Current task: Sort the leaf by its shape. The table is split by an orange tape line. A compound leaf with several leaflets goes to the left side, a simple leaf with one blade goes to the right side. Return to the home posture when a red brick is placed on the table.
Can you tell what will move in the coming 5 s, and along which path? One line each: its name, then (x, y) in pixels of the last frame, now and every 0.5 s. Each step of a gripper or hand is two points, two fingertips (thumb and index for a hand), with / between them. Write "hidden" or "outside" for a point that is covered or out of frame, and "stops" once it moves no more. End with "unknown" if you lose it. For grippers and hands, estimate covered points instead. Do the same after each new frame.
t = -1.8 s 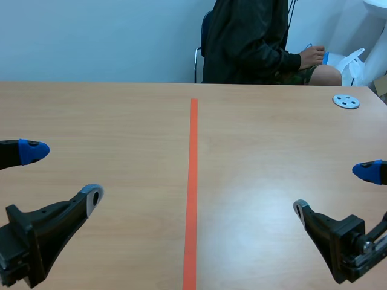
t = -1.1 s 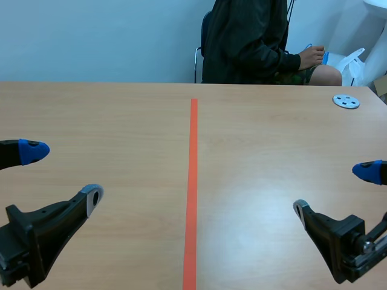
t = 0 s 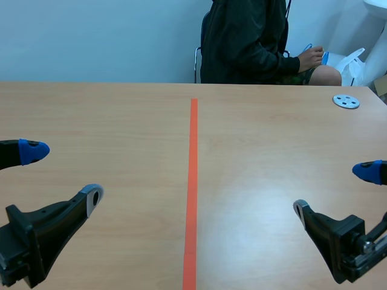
small white card with green leaf sprig: hidden hidden (317, 21) (278, 30) (195, 156) (192, 179) (190, 198) stops
hand on the left: (322, 47)/(324, 52) (323, 45)/(326, 49) (315, 34)/(323, 36) (266, 39)/(275, 41) (189, 139)/(196, 146) (216, 107)/(216, 121) (250, 56)/(253, 72) outside outside outside (313, 27)/(327, 35)
hand on the right: outside outside (319, 11)/(323, 11) (290, 22)/(294, 34) (294, 38)/(298, 53) (296, 40)/(301, 54) (298, 40)/(301, 55) outside outside outside (288, 18)/(293, 24)
robot's right gripper: (302, 203)/(357, 171) (302, 203)/(357, 171) (302, 203)/(357, 171) (302, 203)/(357, 171) (302, 203)/(357, 171) (302, 203)/(357, 171) (304, 211)/(358, 177) (275, 202)/(316, 169) (218, 204)/(252, 172) (174, 215)/(207, 177) (171, 220)/(193, 193)

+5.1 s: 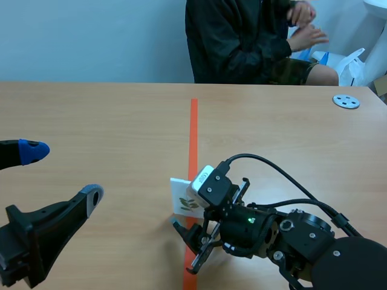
small white card with green leaf sprig: (188, 198) (184, 202) (241, 143) (304, 135) (351, 127) (342, 148) (340, 157) stops
hand on the left: (313, 27)/(327, 35) (305, 56)/(316, 62) (305, 57)/(316, 63) (305, 57)/(316, 63) (305, 57)/(316, 63) (305, 57)/(316, 63) (305, 57)/(316, 63) (305, 57)/(316, 63) (312, 52)/(320, 62) (317, 50)/(322, 61) (309, 43)/(314, 52)
hand on the right: (288, 18)/(293, 24) (289, 54)/(295, 69) (287, 56)/(294, 70) (287, 56)/(294, 70) (287, 56)/(294, 70) (287, 56)/(294, 70) (287, 56)/(294, 70) (287, 56)/(294, 70) (303, 46)/(312, 56) outside outside
robot's right gripper: (174, 218)/(191, 196) (186, 207)/(187, 204) (239, 148)/(241, 146) (348, 133)/(351, 133) (348, 129)/(350, 130) (340, 151)/(343, 151) (335, 154)/(346, 155) (327, 135)/(368, 135) (317, 102)/(370, 93) (265, 130)/(317, 109) (249, 184)/(303, 156)

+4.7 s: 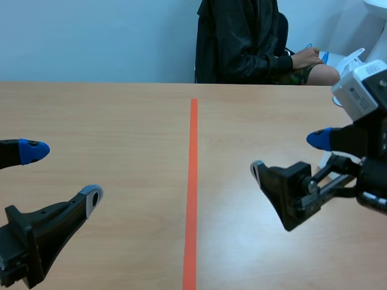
large white card with branched leaf: hidden hidden hidden (285, 7) (270, 21) (244, 76) (216, 141) (193, 193) stops
hand on the left: (318, 49)/(322, 60) (303, 39)/(308, 46) (287, 29)/(294, 32) (272, 19)/(279, 18) (254, 33)/(265, 38) (243, 73)/(244, 78) (234, 119)/(221, 124) (242, 136)/(223, 141) (315, 35)/(325, 44) (314, 53)/(321, 59) (314, 53)/(322, 60)
hand on the right: outside outside outside (297, 5)/(304, 2) (296, 11)/(303, 3) (296, 16)/(300, 11) (295, 21)/(297, 22) (292, 25)/(294, 30) (284, 26)/(289, 30) (290, 50)/(295, 65) (290, 51)/(297, 65)
robot's right gripper: (257, 166)/(309, 141) (250, 182)/(305, 154) (251, 182)/(306, 154) (251, 182)/(306, 154) (251, 182)/(306, 154) (251, 182)/(306, 154) (251, 182)/(306, 154) (252, 183)/(307, 154) (259, 187)/(308, 157) (226, 208)/(264, 175) (192, 214)/(222, 183)

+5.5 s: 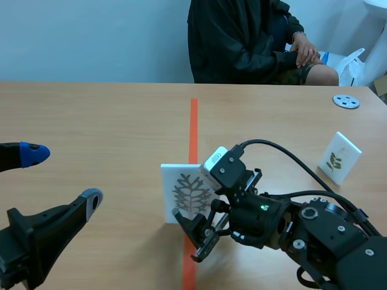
large white card with branched leaf: (193, 193) (193, 193) (192, 192) (220, 161) (262, 130) (316, 134) (325, 148) (343, 147) (347, 156) (347, 167) (347, 167)
hand on the left: (314, 53)/(321, 60) (314, 53)/(321, 60) (314, 53)/(321, 60) (314, 53)/(321, 60) (315, 52)/(321, 59) (318, 48)/(321, 58) (320, 48)/(322, 57) (320, 48)/(322, 56) (319, 47)/(322, 52) (318, 46)/(321, 48) (313, 44)/(319, 46)
hand on the right: (290, 51)/(298, 65) (290, 51)/(298, 65) (290, 51)/(298, 65) (291, 50)/(298, 63) (295, 50)/(302, 59) (307, 50)/(314, 51) outside outside outside (325, 18)/(331, 19) (326, 18)/(331, 18)
robot's right gripper: (178, 209)/(203, 182) (181, 206)/(199, 186) (193, 198)/(195, 195) (206, 166)/(208, 164) (261, 135)/(264, 133) (308, 147)/(311, 146) (320, 156)/(323, 155) (340, 152)/(343, 152) (341, 165)/(344, 165) (334, 171)/(351, 170) (341, 135)/(384, 135)

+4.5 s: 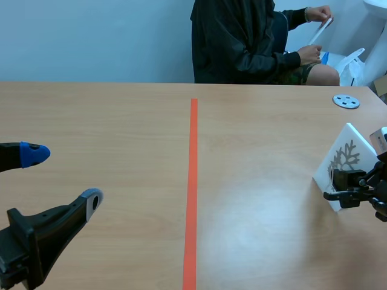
narrow white card with slender leaf: (319, 33) (318, 31) (318, 30) (317, 29) (323, 29) (328, 31) (313, 23) (244, 92) (186, 178) (189, 195) (189, 195)
hand on the left: (318, 46)/(321, 48) (313, 44)/(319, 46) (308, 42)/(317, 44) (305, 40)/(315, 42) (310, 40)/(318, 40) (312, 41)/(320, 41) (296, 36)/(306, 36) (246, 106)/(242, 108) (206, 191)/(186, 193) (217, 162)/(200, 174) (255, 83)/(250, 102)
hand on the right: (325, 18)/(331, 19) (326, 18)/(331, 18) (327, 19)/(332, 18) (328, 19)/(333, 16) (336, 18)/(343, 14) (333, 22)/(339, 21) (325, 27)/(330, 23) (320, 32)/(325, 31) (318, 38)/(324, 43) (315, 43)/(319, 50) (310, 52)/(314, 59)
robot's left gripper: (49, 157)/(96, 190) (49, 157)/(96, 190) (49, 157)/(96, 190) (49, 157)/(96, 190) (49, 157)/(96, 190) (49, 157)/(96, 190) (49, 157)/(96, 190) (49, 157)/(96, 190) (49, 157)/(96, 190) (49, 159)/(96, 192) (64, 161)/(106, 200)
robot's right gripper: (334, 171)/(351, 170) (341, 135)/(384, 135) (341, 93)/outside (311, 109)/(356, 93) (252, 174)/(292, 153) (253, 178)/(302, 154) (261, 167)/(318, 144) (261, 157)/(318, 134) (261, 160)/(319, 137) stops

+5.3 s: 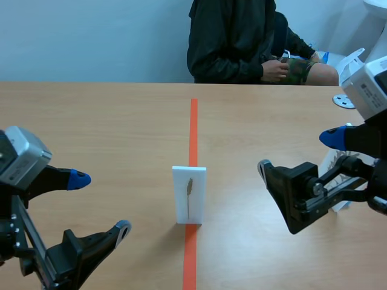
narrow white card with slender leaf: (189, 195) (189, 195) (189, 195) (189, 195) (191, 198) (166, 157) (127, 117) (52, 123) (26, 132) (11, 141) (14, 146)
small white card with yellow stand: hidden hidden hidden (299, 24) (297, 27) (298, 29) (298, 30) (298, 31) (304, 31) (312, 32) (313, 33)
hand on the left: (287, 65)/(288, 71) (287, 65)/(292, 71) (288, 65)/(295, 70) (299, 43)/(305, 43) (298, 36)/(306, 36) (298, 37)/(304, 37) (299, 38)/(304, 38) (299, 37)/(304, 37) (302, 39)/(307, 37) (307, 42)/(311, 38) (307, 42)/(312, 39)
hand on the right: (314, 60)/(321, 63) (319, 61)/(326, 64) (323, 62)/(331, 64) (307, 20)/(309, 27) (299, 14)/(301, 21) (303, 14)/(306, 22) (306, 15)/(310, 23) (300, 22)/(307, 26) (304, 21)/(315, 26) (309, 18)/(327, 26) (306, 21)/(321, 28)
robot's left gripper: (90, 184)/(127, 222) (127, 191)/(161, 222) (164, 189)/(195, 221) (186, 186)/(212, 213) (194, 195)/(200, 201) (199, 194)/(199, 194) (122, 107)/(123, 107) (48, 116)/(48, 116) (17, 133)/(17, 133) (15, 138)/(15, 138) (21, 142)/(22, 142)
robot's right gripper: (264, 164)/(321, 139) (268, 168)/(326, 139) (271, 171)/(329, 139) stops

